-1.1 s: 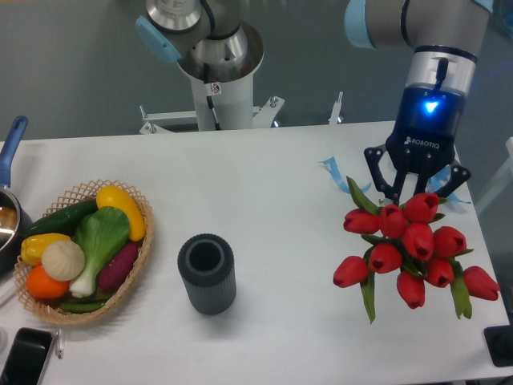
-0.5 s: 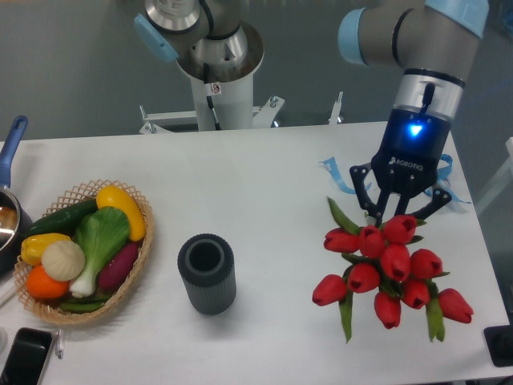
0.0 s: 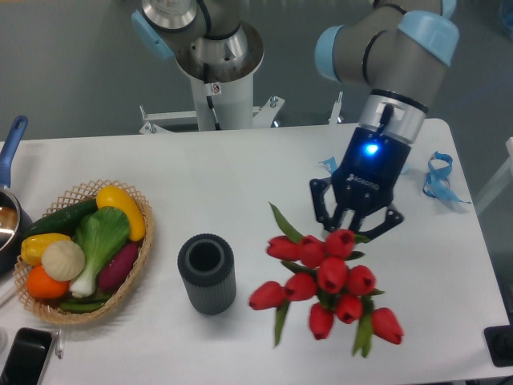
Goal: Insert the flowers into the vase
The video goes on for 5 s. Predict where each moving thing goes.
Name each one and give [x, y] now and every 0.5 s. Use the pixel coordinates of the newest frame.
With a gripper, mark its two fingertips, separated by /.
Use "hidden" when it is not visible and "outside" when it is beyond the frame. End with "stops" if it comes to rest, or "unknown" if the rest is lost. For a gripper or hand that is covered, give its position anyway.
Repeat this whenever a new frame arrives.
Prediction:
red tulip bouquet: [327, 275] [267, 236] [230, 208] [193, 181] [188, 190] [193, 209] [196, 226] [196, 235] [194, 241] [192, 245] [192, 245]
gripper: [332, 266]/[320, 259] [278, 246]/[266, 236] [215, 203]/[205, 193] [196, 202]/[187, 191] [197, 216]/[188, 205] [198, 230]/[189, 219] [204, 246]/[195, 235] [208, 253]/[196, 238] [217, 258]/[195, 231] [243, 257]/[211, 222] [297, 236]/[261, 209]

